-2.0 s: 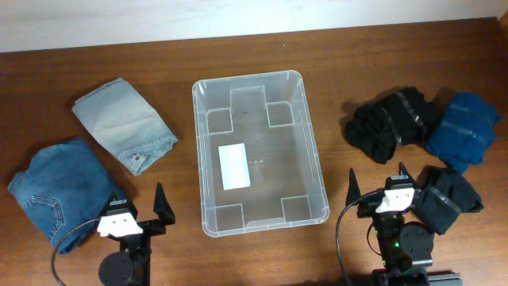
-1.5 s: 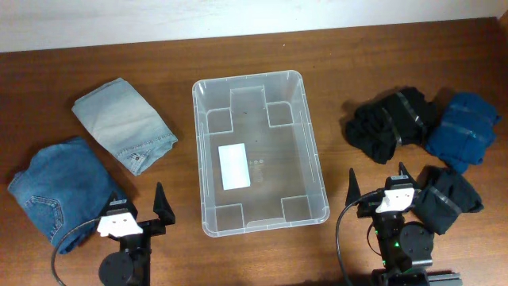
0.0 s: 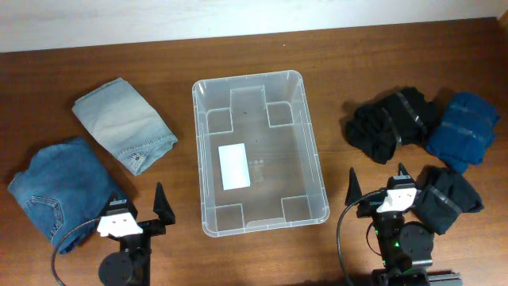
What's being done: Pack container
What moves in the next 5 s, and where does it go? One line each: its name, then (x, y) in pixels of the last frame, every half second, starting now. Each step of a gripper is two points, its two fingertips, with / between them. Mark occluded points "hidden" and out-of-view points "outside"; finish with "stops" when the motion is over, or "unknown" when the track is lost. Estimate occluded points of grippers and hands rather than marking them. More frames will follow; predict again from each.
large black taped garment: (391, 124) (391, 124) (391, 124) (391, 124) (391, 124) (382, 119) (368, 108) (336, 84) (243, 129) (240, 133) (239, 151)
left gripper: (113, 191)/(160, 183) (105, 172)/(151, 168) (112, 141)/(149, 147) (116, 138)/(152, 144) stops
right gripper: (352, 168)/(401, 164) (366, 139)/(413, 130) (377, 110)/(393, 93) (406, 141)/(413, 111) (395, 138)/(399, 113) (387, 129)/(389, 118) (378, 110)/(380, 100) (337, 98)/(339, 86) (242, 127)/(242, 116) (238, 130)/(238, 120) (234, 147)/(232, 137)

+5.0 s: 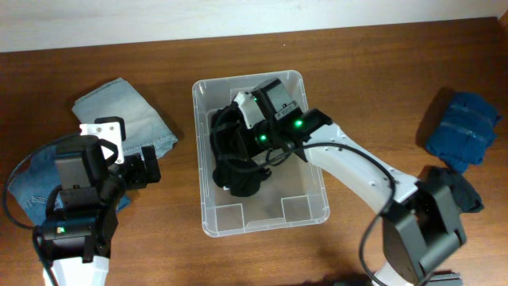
blue taped garment: (463, 131) (463, 131) (463, 131) (463, 131) (455, 125) (449, 116) (392, 113) (299, 113) (275, 133) (276, 140) (277, 141)
right gripper: (234, 147)/(232, 137) (247, 139)/(240, 116) (396, 71)/(406, 48) (476, 140)/(481, 122) (469, 130)/(473, 121) (462, 122)/(466, 113) (401, 118)/(402, 109) (304, 116)/(301, 106) (267, 124)/(263, 112) (266, 127)/(259, 107) (288, 135)/(282, 122)

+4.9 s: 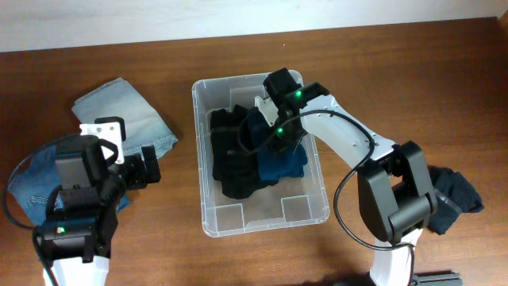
small black taped garment: (444, 199) (444, 199) (443, 199) (432, 183) (414, 155) (333, 149) (268, 168) (260, 199) stops
left gripper: (117, 140)/(152, 146) (117, 140)/(152, 146) (117, 140)/(152, 146) (117, 140)/(152, 146) (117, 140)/(152, 146) (117, 140)/(152, 146) (117, 140)/(152, 146) (117, 140)/(152, 146) (113, 133)/(148, 140) (97, 118)/(113, 109) (106, 131)/(122, 117)
right gripper: (276, 151)/(268, 143) (341, 104)/(345, 76) (425, 186)/(435, 167) (444, 199)/(454, 186) (420, 168)/(424, 157) (344, 154)/(344, 144) (280, 165)/(276, 157) (284, 165)/(265, 156) (337, 122)/(329, 91) (342, 118)/(339, 87) (342, 118)/(339, 87)

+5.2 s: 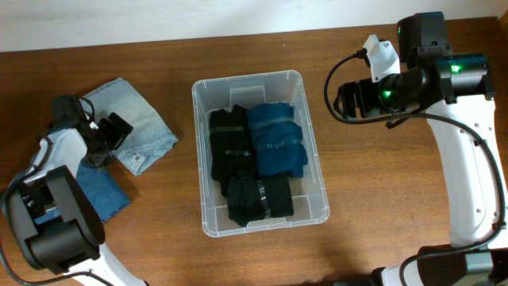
folded light blue jeans: (125, 126) (128, 120) (110, 97) (174, 123) (245, 158) (258, 175) stops
left gripper: (110, 137)/(125, 121) (116, 132)/(119, 126) (105, 107)/(109, 101) (162, 135)/(166, 129) (225, 168)/(229, 163) (238, 182)/(243, 178) (238, 174)/(249, 166) (234, 170)/(256, 152) (234, 180)/(252, 162) (238, 168)/(248, 161) (262, 171)/(274, 158)
right gripper: (342, 118)/(339, 87) (342, 118)/(339, 87) (342, 118)/(339, 87) (364, 114)/(366, 82) (387, 110)/(394, 77) (391, 109)/(400, 76) stops

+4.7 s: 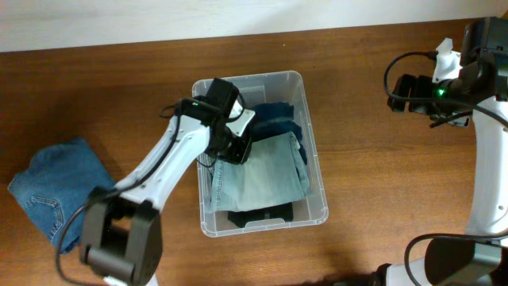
folded dark blue jeans: (67, 193) (67, 193) (67, 193) (67, 193) (69, 192) (79, 185) (114, 149) (171, 87) (248, 110) (237, 73) (250, 92)
left gripper: (237, 164)/(246, 160) (279, 176)/(292, 157) (265, 171)/(280, 148) (128, 205)/(141, 182) (23, 229)/(35, 208) (51, 211)/(59, 198) (93, 167)/(100, 158) (149, 100)/(156, 91) (229, 113)/(233, 107) (222, 81)/(229, 72) (232, 86)/(240, 82)

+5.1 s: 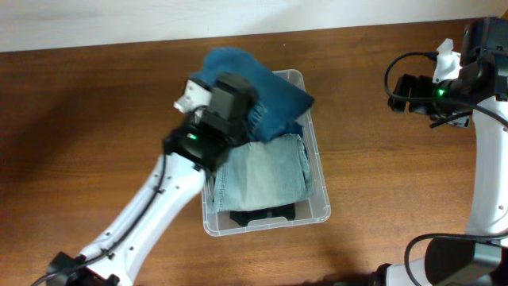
clear plastic bin: (260, 152) (260, 149) (260, 148) (260, 147) (263, 142) stops
blue taped garment: (277, 138) (278, 137) (278, 137) (279, 136) (284, 133) stops
small black taped garment: (262, 199) (260, 196) (260, 195) (260, 194) (261, 189) stops
folded light blue jeans: (260, 174) (260, 171) (259, 169) (259, 168) (262, 164) stops
folded dark blue jeans: (252, 95) (248, 101) (250, 110) (252, 110) (260, 107) stops
left gripper: (234, 87)/(243, 84) (233, 108)/(241, 104) (184, 83)/(240, 67) (200, 52)/(240, 54) (222, 82)/(244, 90) (229, 95)/(248, 104) (235, 109)/(252, 119) (214, 76)/(240, 97) (138, 91)/(162, 114) (101, 144)/(138, 157) (100, 170)/(139, 183)
right gripper: (391, 110)/(400, 77) (391, 110)/(399, 77) (391, 109)/(399, 76) (390, 110)/(398, 77) (390, 110)/(398, 77) (390, 110)/(398, 77) (390, 110)/(398, 77) (382, 108)/(391, 75) (347, 98)/(348, 63) (351, 155)/(351, 123) (350, 199)/(349, 167)

